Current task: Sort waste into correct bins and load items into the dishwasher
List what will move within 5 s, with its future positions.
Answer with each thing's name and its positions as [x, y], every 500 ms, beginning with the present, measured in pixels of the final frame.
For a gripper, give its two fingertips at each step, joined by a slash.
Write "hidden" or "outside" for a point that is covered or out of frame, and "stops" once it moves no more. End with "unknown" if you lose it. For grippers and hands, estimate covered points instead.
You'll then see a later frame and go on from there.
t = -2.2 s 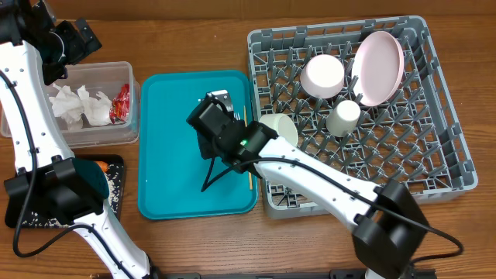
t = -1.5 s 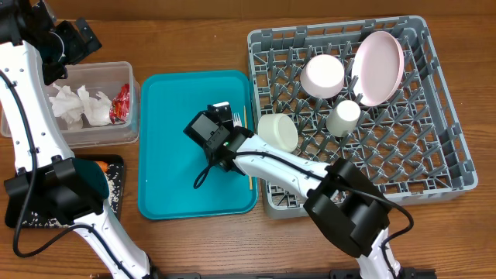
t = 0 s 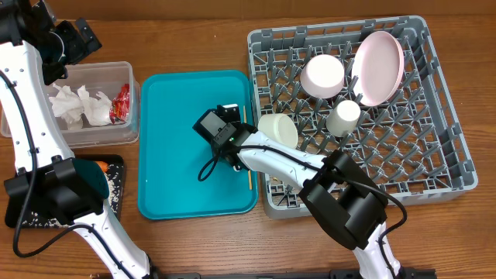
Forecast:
white plastic fork: [236, 142] [229, 143] [227, 143] [225, 144] [225, 144] [239, 143] [273, 140] [308, 138] [319, 138] [315, 142] [310, 145]
robot's right gripper: [227, 144]/[238, 141] [226, 144]/[232, 143] [223, 146]/[226, 145] [223, 146]/[224, 146] [223, 146]/[224, 146] [224, 147]/[224, 147] [231, 131]/[231, 131] [318, 130]/[318, 130] [314, 139]/[326, 137] [289, 120]/[301, 119] [222, 139]/[234, 137]

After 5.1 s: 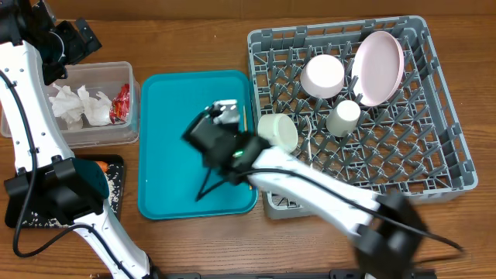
wooden chopstick: [247, 148] [247, 148] [246, 147] [243, 148] [236, 148] [235, 145] [239, 136] [269, 132] [299, 128] [319, 124] [323, 122]
robot's right gripper: [217, 143]/[229, 142] [229, 149]/[242, 148] [238, 146]/[251, 145] [229, 149]/[243, 148] [235, 152]/[241, 151] [236, 152]/[236, 152] [238, 139]/[238, 139] [302, 126]/[302, 126] [319, 128]/[319, 128] [318, 127]/[318, 127] [328, 121]/[328, 121]

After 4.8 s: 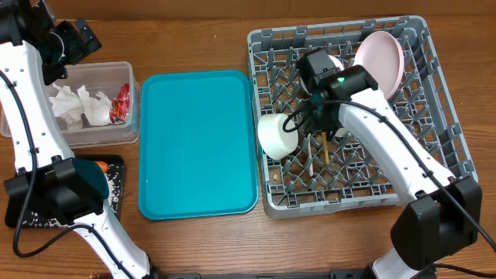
wooden chopstick: [321, 122] [325, 122] [325, 131] [322, 138] [319, 146] stops
robot's right gripper: [323, 123]/[324, 123] [328, 124]/[328, 124] [326, 132]/[326, 132] [319, 131]/[327, 130] [290, 116]/[327, 114] [292, 103]/[332, 100] [291, 71]/[333, 66] [415, 136]/[484, 118] [407, 177]/[469, 167] [372, 152]/[418, 145] [362, 151]/[403, 149]

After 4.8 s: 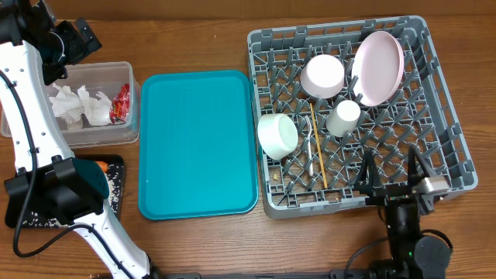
robot's left gripper: [67, 70]/[100, 45] [67, 70]/[100, 45] [67, 70]/[100, 45] [67, 70]/[100, 45] [61, 65]/[94, 39] outside/[56, 29] [70, 147]/[122, 127] [106, 155]/[145, 140] [128, 157]/[164, 151] [141, 160]/[180, 163] [135, 163]/[177, 165]
robot's right gripper: [367, 150]/[409, 146] [359, 155]/[397, 155] stops

